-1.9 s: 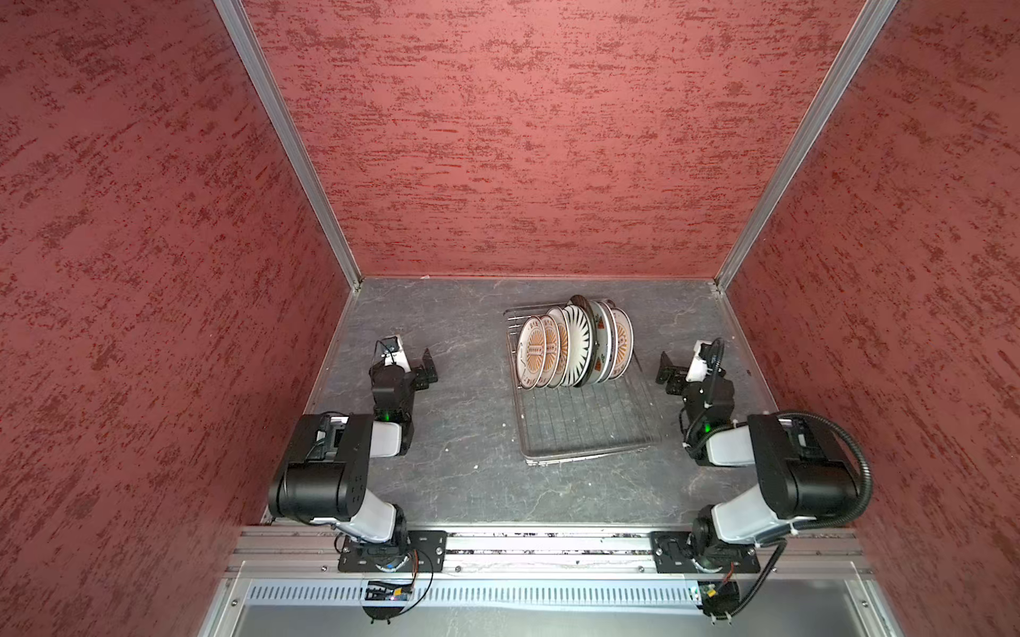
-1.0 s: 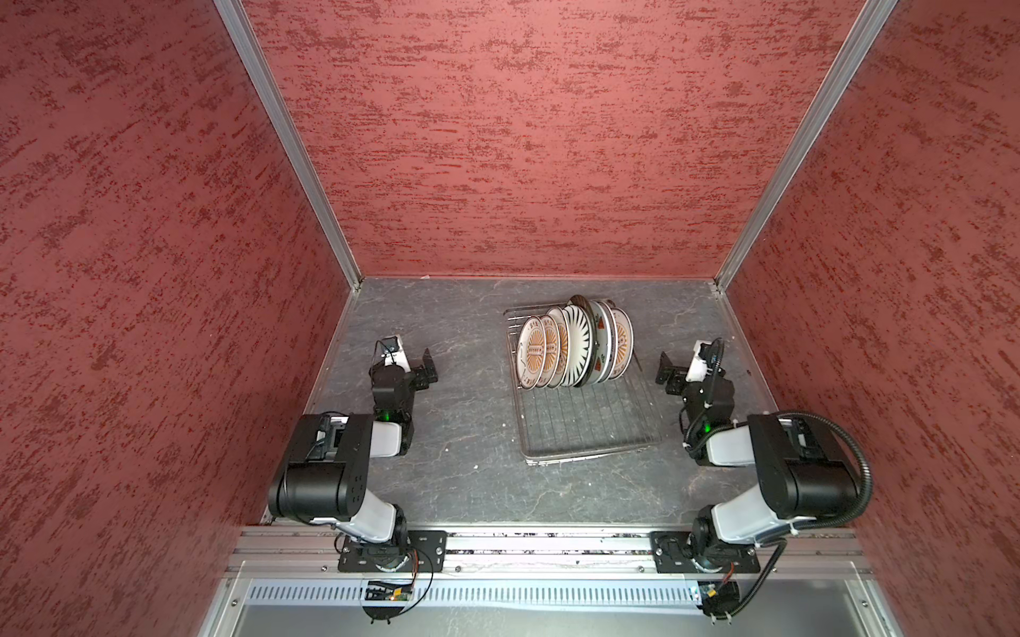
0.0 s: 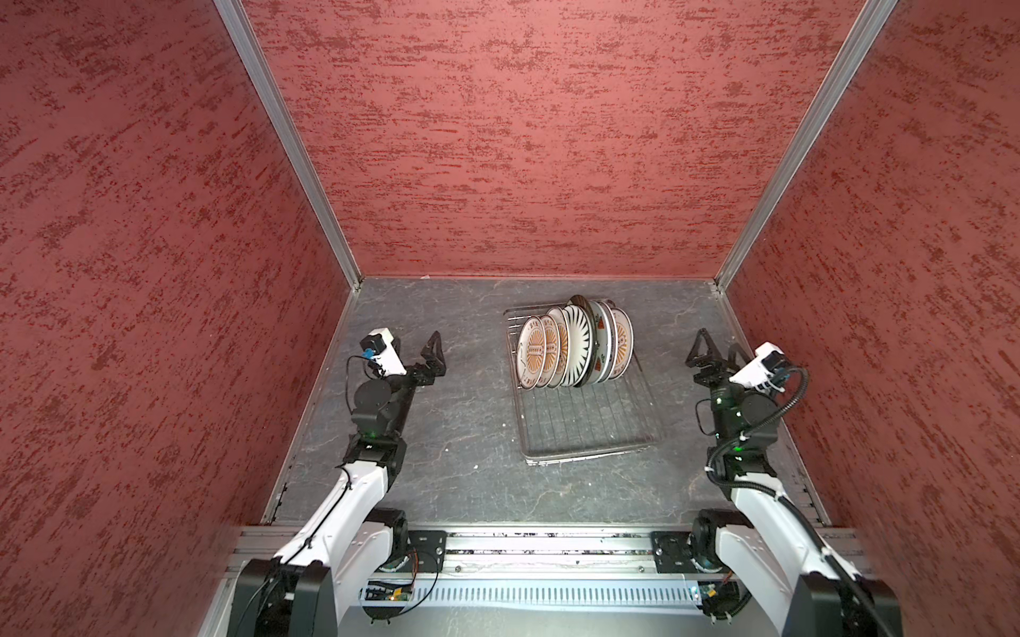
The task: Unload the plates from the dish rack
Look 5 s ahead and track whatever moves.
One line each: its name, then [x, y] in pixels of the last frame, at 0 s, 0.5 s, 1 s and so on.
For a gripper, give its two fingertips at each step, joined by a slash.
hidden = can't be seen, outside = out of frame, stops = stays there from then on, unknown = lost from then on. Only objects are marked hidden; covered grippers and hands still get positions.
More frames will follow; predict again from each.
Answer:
cream plate with dark rim: [585, 341] [585, 341] [585, 341] [585, 341] [585, 341] [585, 341] [585, 341] [593, 329] [602, 315] [624, 315] [633, 321]
robot's left gripper: [400, 337]/[437, 333] [421, 347]/[443, 337] [472, 331]/[500, 327] [492, 334]/[522, 339] [499, 336]/[529, 343] [500, 338]/[530, 343] [494, 338]/[525, 343] [496, 339]/[527, 344] [504, 340]/[534, 346] [488, 335]/[521, 342] [492, 343]/[523, 352]
robot's right gripper: [700, 330]/[730, 344] [678, 316]/[699, 325] [617, 295]/[639, 300] [589, 303]/[606, 303] [585, 317]/[595, 317] [591, 316]/[595, 316] [591, 316]/[593, 316] [594, 310]/[596, 309] [619, 294]/[621, 294] [645, 304]/[648, 304] [672, 305]/[675, 305]

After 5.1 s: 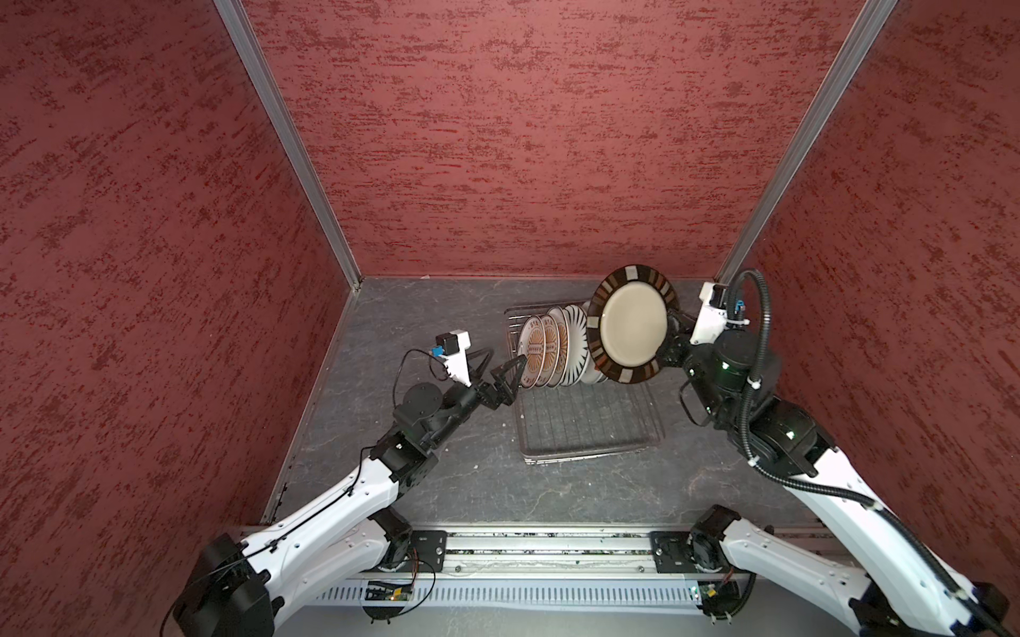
cream plate with dark rim: [633, 323] [583, 347] [553, 357] [548, 355] [545, 355] [544, 354] [534, 353] [505, 338] [475, 333] [455, 339] [443, 350]
robot's left gripper: [494, 348]/[525, 358] [506, 357]/[530, 361] [509, 377]/[523, 373] [510, 377]/[519, 372] [514, 375]/[517, 373] [515, 372]/[516, 371] [514, 373]/[515, 372] [485, 360]/[486, 359] [451, 353]/[451, 351] [428, 369]/[428, 367] [418, 375]/[418, 373]
robot's right gripper: [667, 312]/[670, 312] [624, 336]/[626, 336] [598, 343]/[599, 344] [593, 342]/[594, 343] [590, 343]/[591, 343] [585, 341]/[586, 342] [568, 338]/[582, 343] [569, 339]/[586, 341] [551, 333]/[571, 326] [514, 333]/[541, 317] [489, 335]/[517, 317]

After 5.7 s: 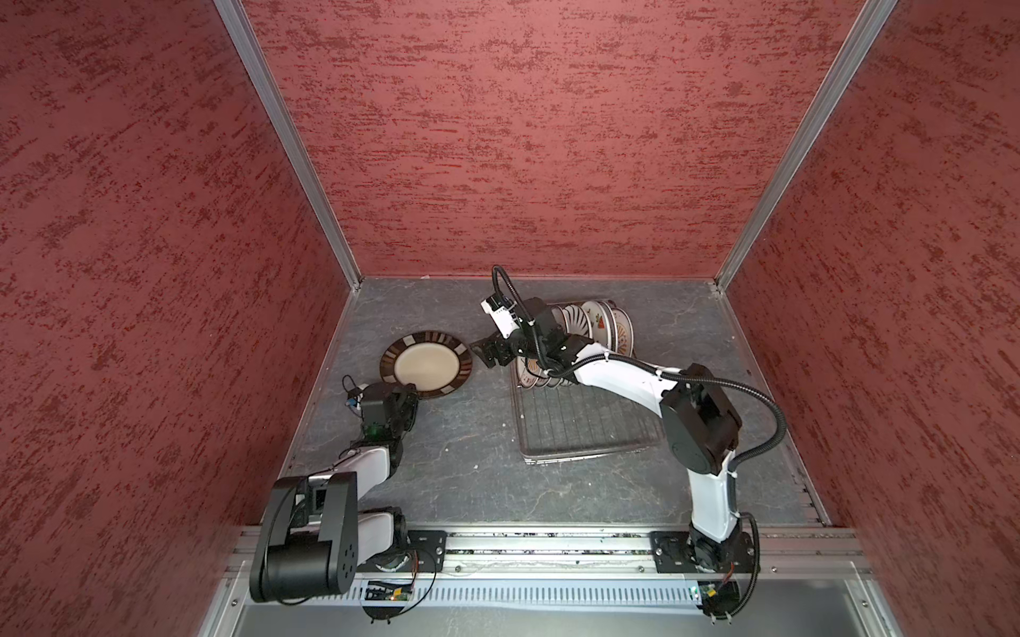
cream plate with dark rim: [426, 365] [425, 357] [424, 346] [420, 334] stops
robot's left gripper: [413, 387]/[413, 384] [411, 379]/[411, 377] [412, 368]/[412, 366] [410, 357]/[410, 355] [405, 353]/[406, 346] [403, 361]/[404, 341] [394, 369]/[395, 337] [392, 382]/[398, 348] [390, 394]/[400, 359] [418, 392]/[437, 365] [467, 391]/[488, 384]
robot's right gripper: [471, 346]/[496, 327] [469, 350]/[492, 331] [469, 351]/[491, 331] [466, 349]/[488, 330] [463, 346]/[485, 328] [458, 347]/[482, 329] [456, 342]/[482, 320] [476, 318]/[508, 296] [522, 324]/[560, 304] [562, 326]/[598, 316] [565, 339]/[596, 333]

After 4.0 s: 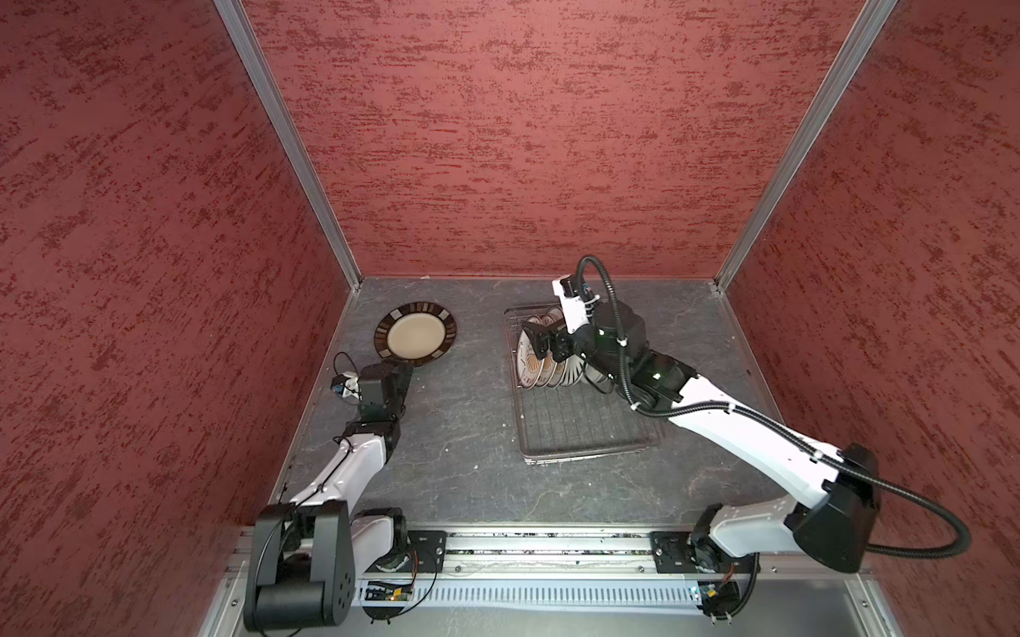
white plate with dark stripes: [575, 346] [575, 346] [575, 346] [575, 346] [575, 346] [575, 346] [575, 346] [575, 345] [575, 339] [588, 325] [603, 333]
robot's left gripper: [390, 394]/[400, 359] [418, 392]/[437, 365] [467, 391]/[488, 384] [505, 394]/[525, 403] [509, 391]/[534, 403] [509, 386]/[537, 396] [502, 383]/[530, 392] [499, 384]/[527, 391] stops
robot's right gripper: [522, 324]/[560, 304] [562, 326]/[598, 317] [565, 339]/[596, 333] [570, 346]/[596, 344] [577, 339]/[590, 339] [580, 335]/[589, 335] [581, 334]/[586, 334] [579, 332]/[584, 332] [583, 327]/[588, 327] [601, 314]/[606, 314] [620, 327]/[626, 327]

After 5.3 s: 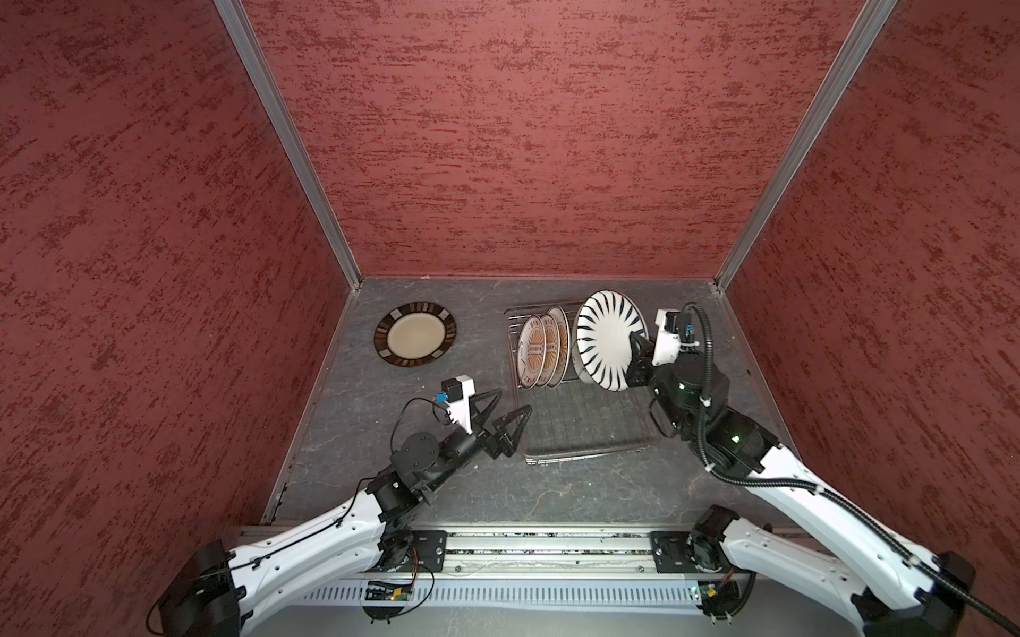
white plate with dark stripes: [610, 339] [575, 366] [537, 389] [534, 387] [531, 386] [526, 383] [508, 370] [480, 356] [448, 344] [429, 334] [421, 332]
robot's left gripper: [503, 391]/[530, 408] [498, 391]/[518, 411] [505, 390]/[519, 408] [512, 401]/[514, 404] [512, 401]/[514, 402] [511, 402]/[513, 403] [494, 389]/[495, 389] [464, 375]/[465, 374] [443, 368]/[444, 366] [426, 359]/[426, 356] [416, 352]/[417, 349]
robot's right gripper: [630, 335]/[635, 335] [599, 358]/[602, 357] [563, 372]/[565, 370] [558, 370]/[559, 367] [550, 371]/[556, 360] [544, 373]/[563, 353] [554, 364]/[579, 347] [538, 362]/[562, 346] [500, 354]/[525, 338] [480, 351]/[505, 334] [459, 356]/[484, 334]

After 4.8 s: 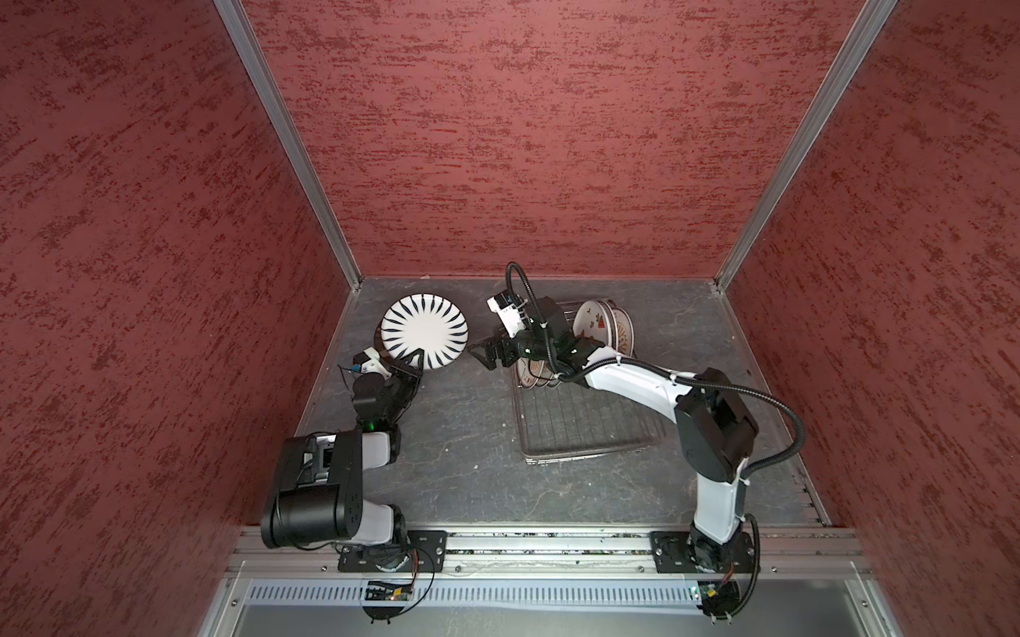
robot's left gripper: [421, 353]/[421, 350] [412, 351]/[412, 348] [411, 351]/[412, 348] [411, 352]/[412, 348] [411, 353]/[411, 348] [409, 355]/[410, 348] [402, 357]/[405, 347] [396, 359]/[400, 349] stops
robot's right gripper: [467, 349]/[492, 331] [450, 357]/[473, 334] stops

